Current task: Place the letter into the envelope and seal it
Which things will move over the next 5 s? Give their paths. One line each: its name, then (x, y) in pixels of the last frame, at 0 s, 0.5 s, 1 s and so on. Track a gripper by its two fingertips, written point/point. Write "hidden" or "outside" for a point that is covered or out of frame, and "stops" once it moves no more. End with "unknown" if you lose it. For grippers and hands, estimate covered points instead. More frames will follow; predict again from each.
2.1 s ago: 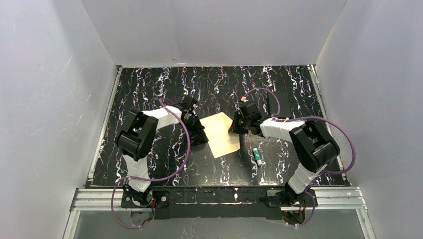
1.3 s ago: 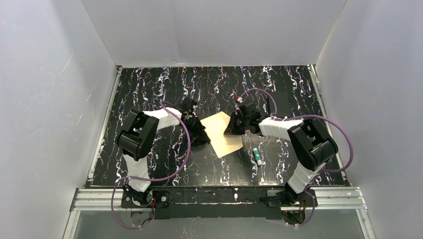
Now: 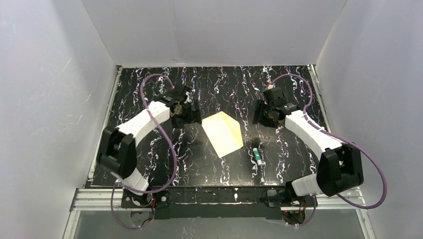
green and white glue stick: (257, 156) (257, 156) (258, 156) (255, 152) (235, 136) (210, 117) (206, 115) (204, 110) (202, 86) (201, 71) (200, 69)
small white glue cap: (259, 162) (259, 162) (260, 162) (257, 159) (237, 143) (213, 125) (209, 122) (208, 117) (208, 90) (209, 74) (207, 72)
robot's left gripper: (184, 127)/(200, 123) (165, 105)/(184, 101) (172, 106)/(190, 102) (171, 106)/(189, 102) (194, 103)/(207, 99) (201, 109)/(211, 105) (203, 110)/(208, 107) (204, 110)/(205, 109) (199, 82)/(201, 80) (198, 69)/(199, 66) (197, 67)/(198, 64)
robot's right gripper: (252, 122)/(264, 125) (256, 154)/(268, 155) (255, 160)/(262, 160) (257, 159)/(260, 159) (231, 130)/(233, 130) (207, 118)/(209, 116) (203, 118)/(205, 116) (201, 117)/(206, 113) (210, 85)/(219, 87) (208, 67)/(208, 74) (206, 67)/(206, 70)

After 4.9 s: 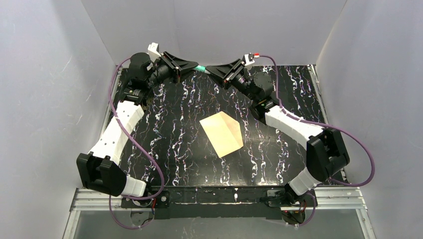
green and white glue stick: (200, 69) (199, 69) (199, 69) (198, 70) (198, 73) (199, 78) (188, 75) (189, 80) (194, 94) (194, 97) (193, 99)
small white glue cap: (208, 72) (207, 73) (207, 72) (206, 73) (206, 75) (207, 79) (215, 73) hidden hidden (257, 127) (257, 127)
robot's left gripper: (197, 67)/(198, 64) (196, 67)/(196, 64) (196, 67)/(196, 64) (197, 72)/(198, 65) (198, 72)/(199, 70) (199, 76)/(200, 73) (189, 73)/(189, 70) (189, 76)/(189, 74) (195, 92)/(197, 90) (196, 95)/(198, 94) (195, 97)/(197, 95)
robot's right gripper: (206, 67)/(206, 70) (205, 67)/(205, 71) (204, 69)/(204, 71) (203, 70)/(203, 71) (201, 72)/(201, 74) (204, 76)/(204, 77) (213, 73)/(214, 73) (240, 105)/(243, 106) (255, 126)/(258, 126) (250, 126)/(262, 126) (234, 121)/(245, 121)

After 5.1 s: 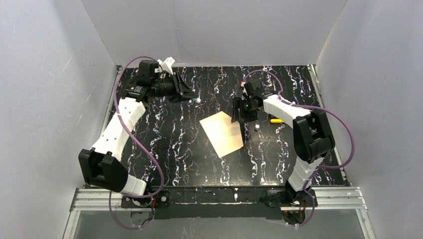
green and white glue stick: (192, 99) (192, 99) (196, 103) (201, 109) (207, 117) (213, 123) (217, 123) (219, 121) (218, 117) (217, 119) (218, 124)
robot's left gripper: (194, 97)/(196, 96) (194, 97)/(196, 96) (194, 97)/(196, 96) (201, 106)/(203, 105) (209, 121)/(212, 120) (212, 125)/(215, 125) (217, 122)/(220, 122) (219, 122)/(222, 122) (219, 118)/(222, 119) (219, 121)/(221, 121) (219, 129)/(222, 129)
robot's right gripper: (232, 121)/(243, 122) (230, 123)/(236, 124) (231, 129)/(231, 129) (233, 124)/(237, 127) (235, 117)/(242, 119) (222, 117)/(226, 119) (219, 115)/(220, 116) stops

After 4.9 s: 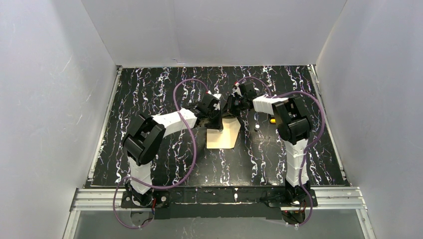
green and white glue stick: (218, 125) (219, 122) (219, 118) (218, 121) (219, 126) (221, 121) (220, 120) (218, 122) (218, 125) (219, 120) (214, 112)
robot's left gripper: (219, 128)/(222, 128) (219, 125)/(222, 125) (219, 119)/(222, 119) (219, 123)/(222, 124) (220, 129)/(222, 129) (221, 122)/(224, 122) (219, 118)/(221, 119) (218, 124)/(221, 124) (218, 127)/(221, 128) (219, 122)/(222, 122) (215, 113)/(218, 113)

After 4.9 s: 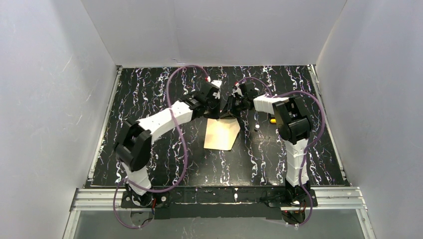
cream envelope: (221, 130) (221, 131) (221, 131) (221, 131) (220, 131) (217, 132) (206, 130) (202, 128) stops
green and white glue stick: (215, 114) (212, 107) (216, 107) (218, 104) (220, 109) (219, 110) (219, 110) (217, 109) (210, 108) (198, 107) (193, 113)
robot's left gripper: (216, 115)/(218, 116) (214, 107)/(216, 106) (219, 109)/(220, 108) (222, 105)/(223, 103) (222, 109)/(223, 107) (221, 110)/(222, 108) (220, 110)/(221, 108) (220, 110)/(221, 108) (217, 96)/(217, 94) (201, 105)/(202, 103) (196, 110)/(196, 108)
robot's right gripper: (219, 117)/(220, 118) (229, 109)/(233, 111) (245, 131)/(246, 131) (240, 134)/(241, 134) (238, 133)/(239, 134) (230, 128)/(232, 129) (221, 127)/(222, 128) (213, 128)/(214, 128) (216, 131)/(218, 132) stops

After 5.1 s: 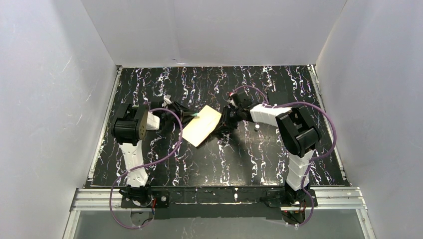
cream envelope: (201, 126) (199, 126) (194, 125) (194, 125) (192, 126) (191, 126) (191, 126) stops
robot's right gripper: (216, 129)/(217, 130) (211, 128)/(213, 129) (203, 124)/(205, 125) (199, 125)/(200, 125) (196, 127)/(196, 127) (196, 127)/(196, 127) (196, 126)/(196, 126) (193, 130)/(193, 130) (196, 125)/(196, 125) (192, 129)/(192, 129) (190, 129)/(190, 129)

